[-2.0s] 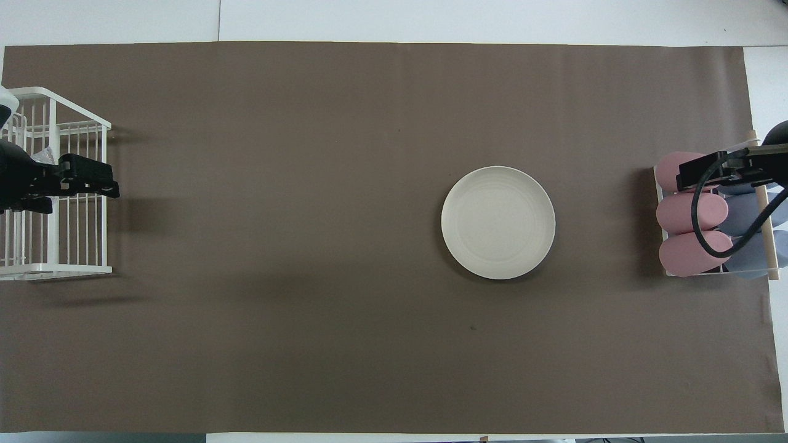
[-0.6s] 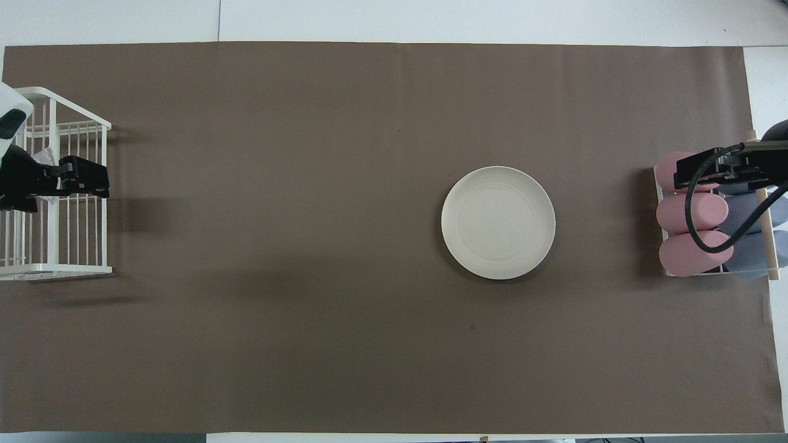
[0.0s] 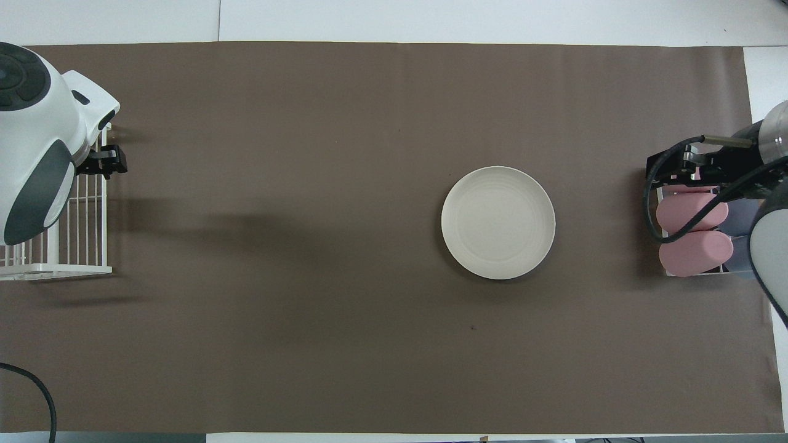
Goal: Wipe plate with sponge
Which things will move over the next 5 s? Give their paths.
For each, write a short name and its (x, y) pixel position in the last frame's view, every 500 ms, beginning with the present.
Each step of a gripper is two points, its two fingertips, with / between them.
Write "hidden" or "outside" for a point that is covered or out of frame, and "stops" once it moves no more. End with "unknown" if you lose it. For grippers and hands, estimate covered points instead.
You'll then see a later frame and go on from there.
silver mesh sponge: hidden hidden hidden hidden hidden hidden (188, 159) (251, 185) (301, 223) (332, 244) (340, 250)
robot's left gripper: (100, 172)/(31, 176) (72, 166)/(2, 165) (68, 168)/outside (47, 171)/(29, 171) (26, 161)/(22, 161) (98, 152)/(94, 154) (186, 140)/(184, 143) (250, 179)/(249, 181) (294, 213)/(294, 215) (328, 236)/(328, 237) (332, 238)/(331, 239)
robot's right gripper: (720, 192)/(650, 181) (652, 208)/(588, 179) (599, 215)/(542, 177) (554, 233)/(505, 186) (491, 233)/(453, 177) (435, 229)/(404, 170) (425, 239)/(391, 183) (424, 240)/(392, 182) (401, 239)/(374, 179) (386, 247)/(360, 190) (380, 269)/(355, 213)

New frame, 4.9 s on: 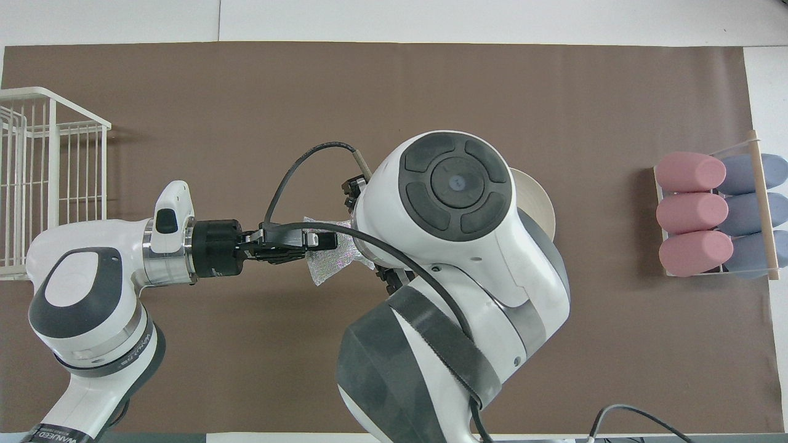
silver mesh sponge: (340, 250) (339, 251) (338, 251) (336, 252) (334, 254) (333, 257) (389, 253) (440, 244) (463, 249) (487, 242) (506, 237)
robot's left gripper: (332, 237)/(332, 238) (332, 238)/(332, 239) (332, 239)/(332, 240) (332, 240)/(332, 241) (331, 244)/(331, 245) (330, 242)/(330, 248) (321, 238)/(321, 253) (311, 234)/(310, 249) (299, 236)/(286, 249) (255, 234)/(225, 244) (186, 238)/(138, 240)
robot's right gripper: (383, 268)/(358, 211) (375, 268)/(351, 212) (373, 269)/(351, 217) (358, 261)/(345, 223) (350, 249)/(347, 240) (348, 252)/(346, 246) (407, 246)/(405, 241) (450, 236)/(448, 232) (469, 243)/(467, 239) (488, 238)/(486, 234) (518, 225)/(516, 221)

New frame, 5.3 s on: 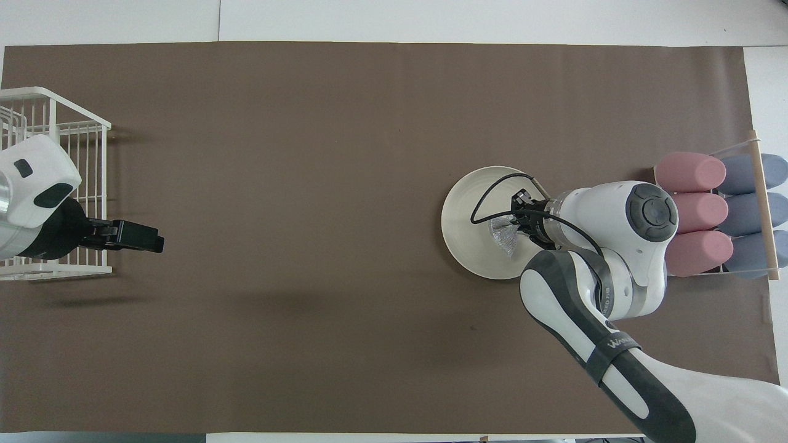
silver mesh sponge: (510, 235) (480, 245) (491, 242) (500, 238) (469, 244) (443, 239) (420, 227) (393, 244) (390, 247) (390, 247) (377, 251)
robot's left gripper: (156, 243)/(102, 242) (149, 245)/(92, 243) (149, 245)/(92, 243) (146, 244)/(89, 243) (140, 243)/(83, 243) (140, 243)/(83, 243) (136, 243)/(79, 243) (155, 243)/(103, 245) (205, 235)/(177, 250) (291, 231)/(276, 244) (363, 242)/(344, 249)
robot's right gripper: (517, 224)/(515, 220) (481, 238)/(479, 235) (498, 230)/(496, 226) (513, 224)/(511, 221) (468, 243)/(466, 239) (446, 227)/(444, 222) (435, 222)/(433, 216) (407, 245)/(405, 239) (408, 244)/(407, 238) (408, 243)/(407, 237) (389, 254)/(388, 248)

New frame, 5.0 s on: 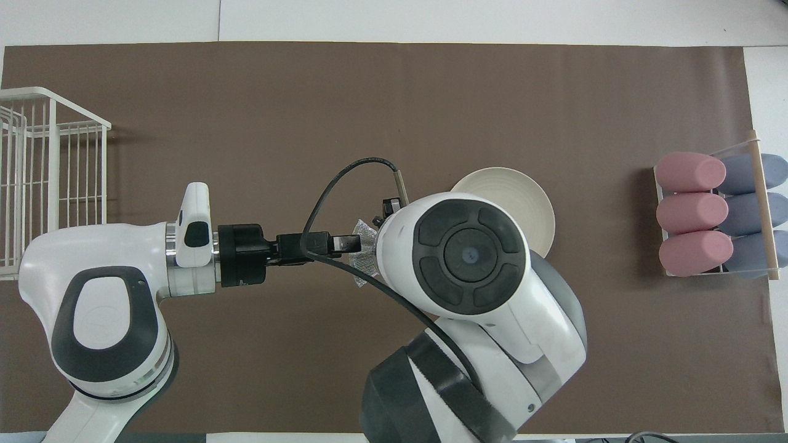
silver mesh sponge: (378, 251) (367, 255) (368, 253) (368, 253) (368, 249) (352, 244) (307, 240) (212, 238) (140, 234) hidden hidden
robot's left gripper: (358, 240)/(340, 247) (358, 239)/(341, 246) (361, 248)/(347, 252) (361, 253)/(360, 253) (360, 252)/(359, 253) (339, 239)/(338, 240) (290, 237)/(288, 238) (205, 231)/(202, 232) (94, 225)/(90, 225) (7, 209)/(2, 208) (1, 179)/outside
robot's right gripper: (392, 252)/(391, 246) (385, 256)/(384, 250) (386, 255)/(385, 249) (386, 254)/(385, 248) (393, 254)/(388, 237) (474, 239)/(439, 191) (573, 221)/(519, 187) (618, 217)/(557, 206) (639, 220)/(576, 216) (666, 211)/(602, 210) (686, 205)/(622, 204)

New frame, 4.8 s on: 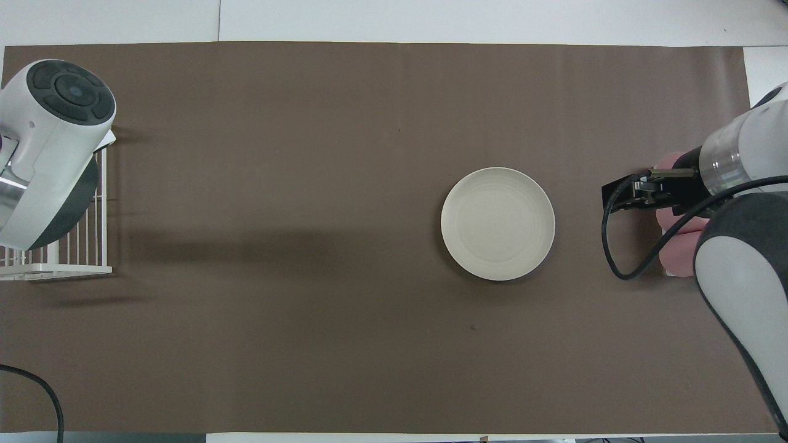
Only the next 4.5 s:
robot's left gripper: outside outside (15, 169)/(11, 168) (23, 169)/(19, 169) (32, 170)/(25, 170) (62, 174)/(7, 169) (85, 172)/(18, 172) (110, 151)/(45, 166) (95, 197)/(25, 213) (110, 216)/(45, 230)
robot's right gripper: (674, 206)/(610, 205) (682, 205)/(618, 205) (708, 198)/(644, 200) (720, 195)/(656, 196) stops

